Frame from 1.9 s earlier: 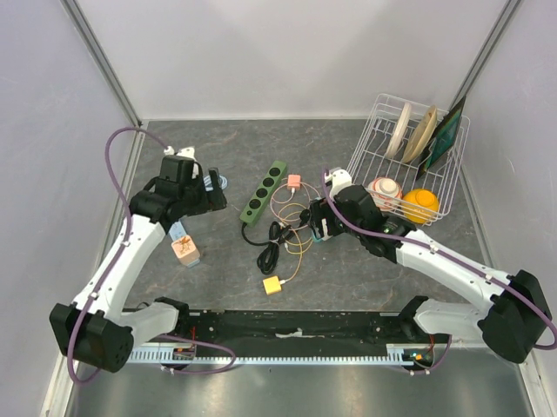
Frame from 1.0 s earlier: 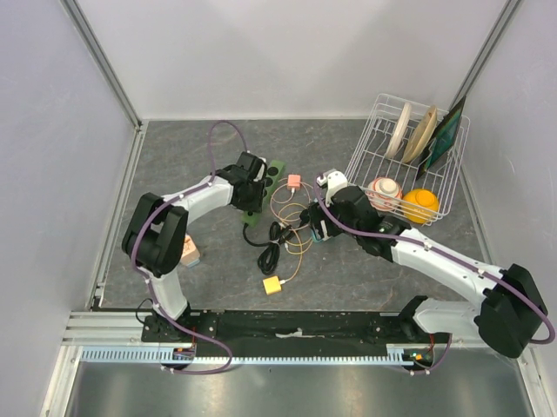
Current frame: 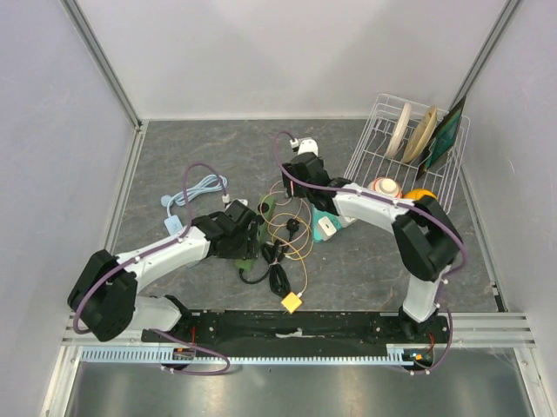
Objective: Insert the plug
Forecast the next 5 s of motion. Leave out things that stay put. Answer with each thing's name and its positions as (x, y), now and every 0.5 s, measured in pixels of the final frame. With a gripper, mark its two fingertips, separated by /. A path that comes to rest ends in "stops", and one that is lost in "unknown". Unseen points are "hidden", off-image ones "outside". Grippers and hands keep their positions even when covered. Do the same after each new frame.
pink charger plug: hidden hidden hidden hidden hidden (317, 161) (309, 180) (301, 199) (292, 205) (281, 204) (276, 197)
robot's left gripper: (230, 255)/(254, 255) (228, 249)/(253, 248) (227, 255)/(251, 254) (227, 257)/(251, 256) (227, 252)/(251, 251) (234, 225)/(257, 222) (277, 208)/(294, 202) (290, 202)/(298, 198) (285, 204)/(289, 202) (271, 204)/(273, 201) (272, 197)/(272, 194)
robot's right gripper: (288, 186)/(309, 181) (285, 188)/(306, 186) (286, 185)/(305, 184) (298, 170)/(312, 169) (347, 103)/(364, 102) (313, 183)/(323, 172) (300, 210)/(305, 195) (296, 213)/(300, 198) (289, 215)/(297, 192) (289, 196)/(303, 187) (283, 195)/(291, 196)

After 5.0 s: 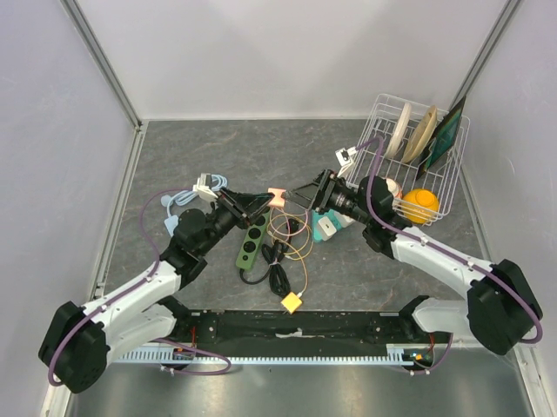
pink charger plug: (276, 197) (278, 193) (276, 195) (284, 182) (270, 198) (274, 206) (309, 191) hidden (300, 185) (293, 180) hidden
yellow charger plug: (292, 302) (292, 302) (292, 302) (292, 302) (292, 302) (294, 302) (302, 302) stops
robot's left gripper: (272, 197)/(272, 194) (274, 193)/(274, 190) (266, 202)/(272, 194) (236, 236)/(254, 229) (236, 258)/(246, 254) (239, 258)/(247, 255) (244, 259)/(251, 255) (252, 232)/(261, 226) (273, 199)/(281, 194) (292, 214)/(295, 212) (308, 235)/(310, 234)
robot's right gripper: (283, 195)/(290, 196) (281, 194)/(284, 195) (281, 195)/(284, 196) (292, 177)/(300, 176) (263, 197)/(271, 193) (265, 206)/(272, 203) (303, 191)/(310, 188) (309, 175)/(317, 172) (301, 183)/(309, 181) (292, 177)/(300, 175) (277, 193)/(284, 191)

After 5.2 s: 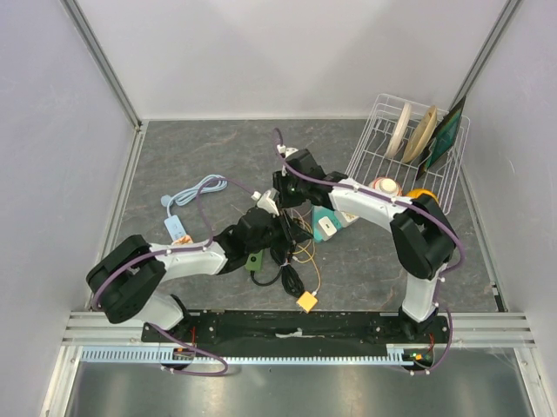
green power strip: (258, 233) (258, 233) (258, 233) (258, 233) (262, 232) (269, 232) stops
yellow charger plug: (306, 301) (306, 301) (306, 301) (306, 301) (316, 300) (336, 295) (350, 289) stops
robot's left gripper: (309, 236)/(312, 235) (286, 240)/(296, 237) (236, 244)/(255, 236) (238, 261)/(252, 255) (254, 260)/(262, 255) (272, 263)/(278, 259) (276, 265)/(281, 261) (274, 264)/(279, 260) (265, 260)/(269, 256) (262, 260)/(266, 256) (260, 259)/(265, 255)

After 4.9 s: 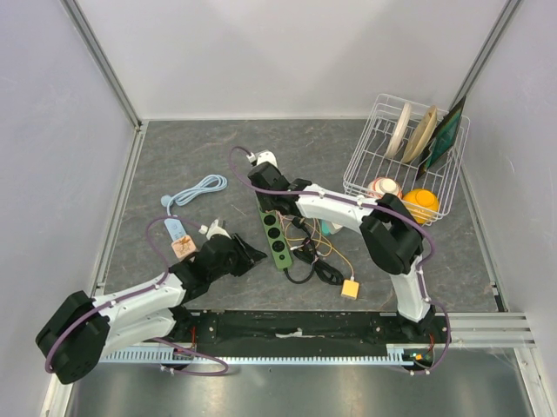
robot's left gripper: (260, 259)/(265, 255) (259, 259)/(263, 255) (256, 259)/(261, 255) (255, 259)/(261, 254) (251, 254)/(258, 248) (245, 256)/(254, 248) (255, 253)/(265, 246) (264, 251)/(272, 245) stops
robot's right gripper: (267, 203)/(274, 200) (265, 205)/(273, 202) (265, 206)/(272, 204) (264, 208)/(273, 204) (266, 229)/(289, 218) (259, 206)/(285, 195) (261, 206)/(281, 199) (267, 205)/(276, 202) (269, 206)/(274, 204) (267, 207)/(274, 205) (250, 201)/(273, 192)

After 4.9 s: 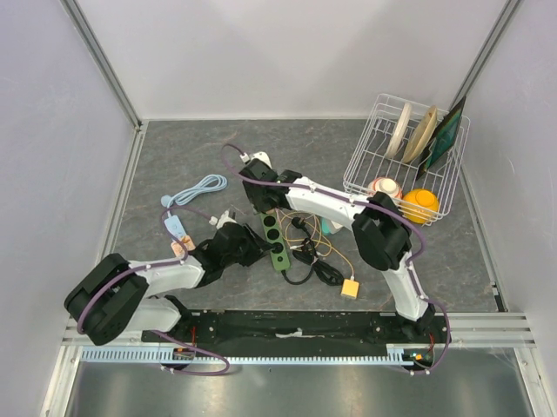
yellow charger plug: (350, 289) (350, 289) (350, 289) (350, 289) (352, 290) (351, 281) (336, 237) (328, 233) (326, 208) (317, 109) (310, 182)
robot's left gripper: (266, 251)/(273, 246) (255, 250)/(270, 238) (239, 230)/(261, 223) (246, 239)/(268, 235) (254, 241)/(275, 237) (261, 242)/(282, 239) (291, 239)/(309, 243) (314, 232)/(327, 235) (322, 223)/(325, 224) (314, 96)/(319, 99) (306, 188)/(310, 189)
robot's right gripper: (259, 206)/(274, 200) (253, 188)/(280, 178) (328, 237)/(357, 233) (342, 270)/(366, 272) (345, 281)/(362, 283) (345, 274)/(358, 275) (331, 221)/(343, 225) (322, 219)/(333, 223) (320, 206)/(340, 213) (374, 147)/(397, 156) (338, 178)/(362, 176)

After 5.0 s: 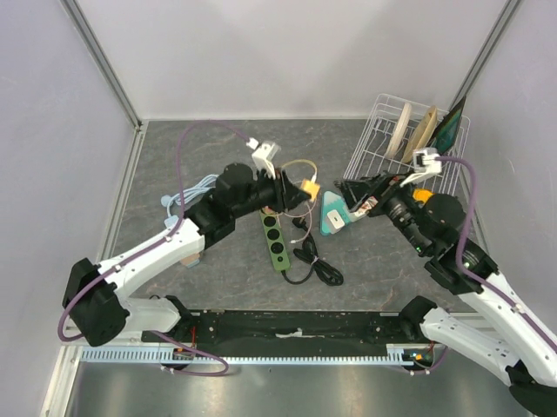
yellow charger plug: (310, 190) (300, 205) (305, 208) (306, 208) (307, 208) (346, 117) (342, 165) (305, 232) hidden hidden hidden
robot's left gripper: (305, 193)/(309, 194) (296, 208)/(299, 209) (302, 211)/(304, 213) (304, 211)/(306, 212) (305, 211)/(307, 213) (269, 198)/(288, 202) (245, 209)/(266, 208) (244, 239)/(260, 234) (242, 241)/(256, 234) (241, 242)/(255, 235) (250, 250)/(261, 243)
robot's right gripper: (335, 179)/(359, 177) (308, 205)/(325, 201) (305, 203)/(310, 201) (304, 205)/(308, 202) (305, 206)/(307, 204) (342, 116)/(350, 114) (355, 141)/(365, 141) (301, 235)/(310, 232) (283, 246)/(292, 244) (277, 237)/(286, 235) (276, 230)/(285, 229)

